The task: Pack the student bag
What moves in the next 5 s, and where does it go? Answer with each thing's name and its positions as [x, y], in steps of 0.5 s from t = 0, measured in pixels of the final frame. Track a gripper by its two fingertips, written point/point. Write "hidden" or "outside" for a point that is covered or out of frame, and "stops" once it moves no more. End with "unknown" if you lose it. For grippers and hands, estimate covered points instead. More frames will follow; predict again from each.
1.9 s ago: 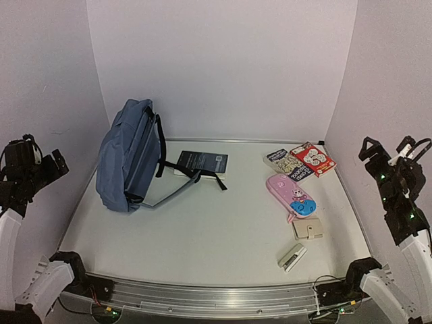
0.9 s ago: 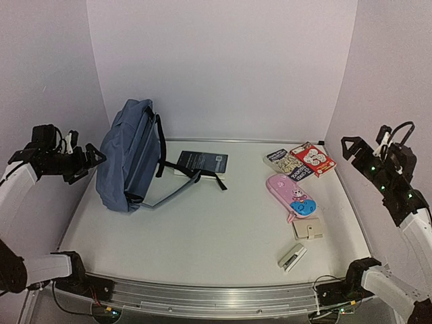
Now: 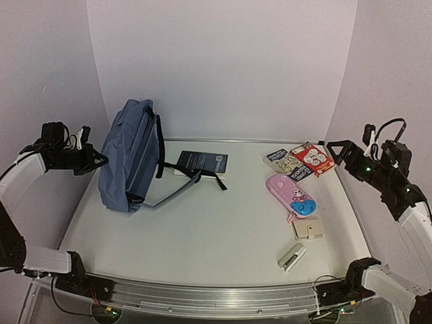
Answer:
blue backpack: [130, 157] [138, 164] [163, 174] [179, 183] [185, 187] [189, 190] [189, 190] [188, 190] [194, 202] [203, 214] [208, 222]
robot's left gripper: [106, 160]/[107, 160] [121, 154]/[121, 153] [172, 172]/[172, 171] [198, 178]/[206, 175] [141, 150]/[163, 141] [134, 183]/[153, 173] [142, 186]/[154, 180] [149, 182]/[150, 181] [166, 206]/[167, 206] [182, 226]/[201, 223] [159, 164]/[182, 162]
robot's right gripper: [328, 145]/[343, 157] [318, 150]/[333, 163] [268, 162]/[284, 171] [241, 169]/[260, 176] [242, 162]/[262, 171] [229, 185]/[246, 191] [226, 192]/[239, 195] [233, 195]/[233, 195] [235, 166]/[235, 166] [228, 158]/[245, 158] [236, 171]/[250, 179]

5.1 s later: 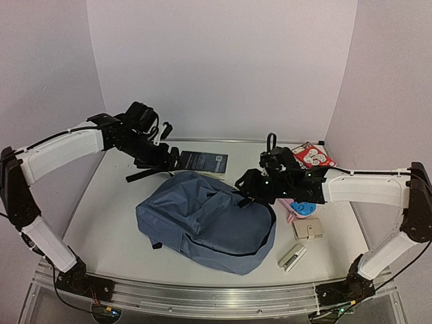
robot's left gripper: [160, 167]/[182, 168] [178, 179]/[192, 184] [184, 191]/[185, 191] [181, 192]/[181, 192] [181, 191]/[181, 191] [180, 192]/[180, 192] [177, 190]/[177, 190] stops
robot's right gripper: [237, 184]/[249, 190] [240, 194]/[252, 200] [241, 198]/[250, 203] [240, 204]/[247, 209] [241, 209]/[245, 213] [245, 211]/[245, 211] [253, 205]/[253, 205] [240, 204]/[246, 210] [244, 205]/[247, 210] [244, 204]/[246, 207] [240, 201]/[242, 204]

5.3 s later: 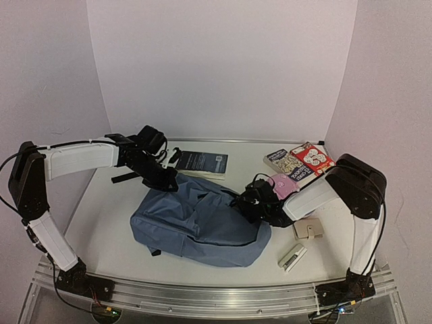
blue backpack: [200, 221] [197, 219] [193, 218] [190, 219] [190, 221] [193, 225] [196, 229] [197, 229] [199, 229] [201, 228] [203, 227]
robot's left gripper: [177, 190]/[177, 190] [171, 187]/[171, 187] [165, 183]/[165, 183] [162, 182]/[162, 182] [163, 183]/[163, 183] [156, 172]/[174, 173] [195, 189]/[218, 185] [210, 197]/[223, 197] [214, 201]/[223, 200] [222, 200]/[222, 200] [219, 194]/[219, 194]
robot's right gripper: [239, 201]/[239, 202] [243, 198]/[243, 198] [245, 201]/[245, 201] [244, 206]/[244, 206] [244, 216]/[244, 216] [249, 230]/[249, 230] [252, 227]/[252, 227] [253, 225]/[253, 225] [254, 225]/[254, 225] [255, 226]/[255, 226] [259, 226]/[259, 226]

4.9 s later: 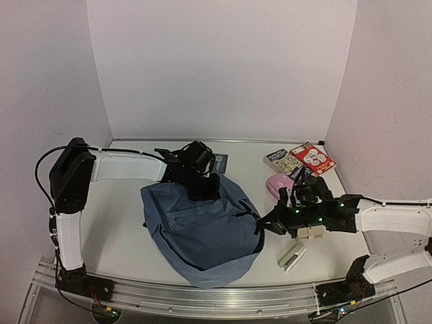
blue backpack: [203, 227] [203, 226] [203, 224] [204, 223] [205, 222] [205, 221] [205, 222] [205, 222] [204, 221] [204, 219] [206, 212]
robot's left gripper: [218, 196]/[218, 196] [216, 192]/[216, 192] [207, 176]/[225, 175] [233, 225]/[251, 230] [243, 231]/[255, 234] [253, 231]/[255, 231] [247, 234]/[247, 234] [244, 236]/[244, 236] [242, 237]/[243, 237] [242, 242]/[242, 242] [238, 243]/[238, 243]
robot's right gripper: [259, 225]/[259, 225] [256, 231]/[256, 231] [251, 233]/[251, 233] [250, 227]/[250, 227] [253, 225]/[253, 225] [254, 225]/[254, 225] [255, 211]/[262, 219] [250, 219]/[260, 221] [253, 223]/[253, 223] [253, 213]/[253, 213] [259, 200]/[259, 200]

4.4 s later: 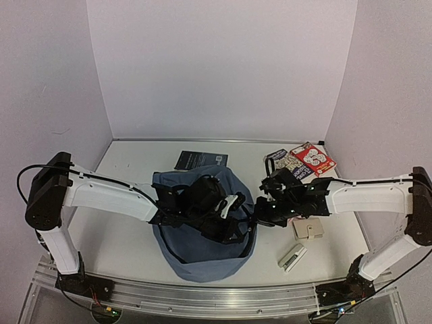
blue backpack: [203, 221] [206, 214] [207, 208] [207, 207] [207, 207] [207, 207] [216, 200] [220, 196] [221, 194] [218, 194] [217, 194]
dark blue book: [201, 165] [199, 161] [198, 158] [198, 158] [198, 157] [198, 157] [196, 155] [195, 153] stops
robot's left gripper: [242, 241]/[242, 241] [239, 244]/[239, 244] [232, 239]/[232, 239] [234, 234]/[235, 234] [237, 233]/[237, 233] [237, 233]/[237, 233] [229, 233]/[229, 233] [208, 217]/[208, 217] [200, 215]/[200, 215] [197, 209]/[197, 209] [196, 208]/[196, 208]
robot's right gripper: [254, 218]/[254, 218] [256, 205]/[256, 205] [260, 193]/[260, 193] [255, 184]/[266, 194] [252, 212]/[260, 223] [251, 218]/[252, 218] [267, 202]/[267, 203] [272, 192]/[272, 192] [278, 170]/[289, 178] [240, 192]/[250, 190] [202, 218]/[211, 212]

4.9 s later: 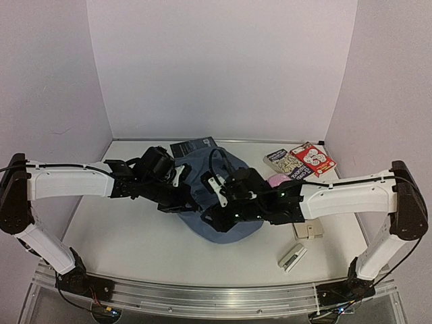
blue backpack: [217, 194] [216, 195] [214, 196] [211, 197] [206, 198] [207, 199] [203, 202] [194, 211] stops
robot's left gripper: [197, 207]/[197, 207] [194, 205]/[194, 205] [186, 200]/[186, 200] [170, 195]/[170, 194] [164, 203]/[164, 203] [169, 206]/[170, 206] [178, 223]/[179, 223] [195, 241]/[196, 241] [174, 217]/[190, 213] [172, 206]/[192, 201] [216, 197]/[235, 193]
robot's right gripper: [203, 217]/[213, 210] [205, 220]/[212, 215] [208, 220]/[209, 220] [207, 228]/[209, 227] [221, 211]/[248, 214] [243, 207]/[261, 217] [240, 205]/[242, 206] [237, 180]/[247, 182] [240, 190]/[255, 193] [247, 208]/[252, 209] [256, 212]/[257, 212]

